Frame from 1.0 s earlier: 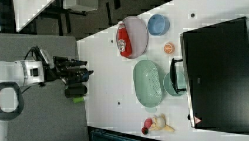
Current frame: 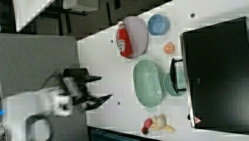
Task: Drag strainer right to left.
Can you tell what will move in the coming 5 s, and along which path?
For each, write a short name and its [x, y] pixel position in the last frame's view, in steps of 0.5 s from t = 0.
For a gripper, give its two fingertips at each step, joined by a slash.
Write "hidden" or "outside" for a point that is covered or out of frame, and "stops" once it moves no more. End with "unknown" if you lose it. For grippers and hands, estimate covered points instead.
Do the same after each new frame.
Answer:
green oval strainer: [149, 84] [149, 84] [148, 83] [146, 83] [142, 83] [136, 85] [127, 86] [119, 86] [113, 86] [107, 86] [104, 85]
black robot gripper: [102, 78]/[113, 95] [130, 77]/[136, 93] [146, 77]/[149, 92] [144, 76]/[148, 91] [140, 77]/[143, 91] [134, 77]/[135, 91] [125, 78]/[126, 92] [117, 79]/[118, 92] [112, 78]/[112, 91] [106, 77]/[107, 90] [102, 77]/[103, 90]

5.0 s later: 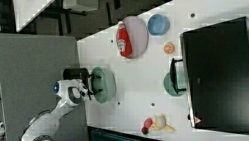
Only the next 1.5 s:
black robot gripper: [102, 78]/[103, 90] [90, 78]/[92, 89] [80, 76]/[84, 87] [93, 75]/[103, 95]

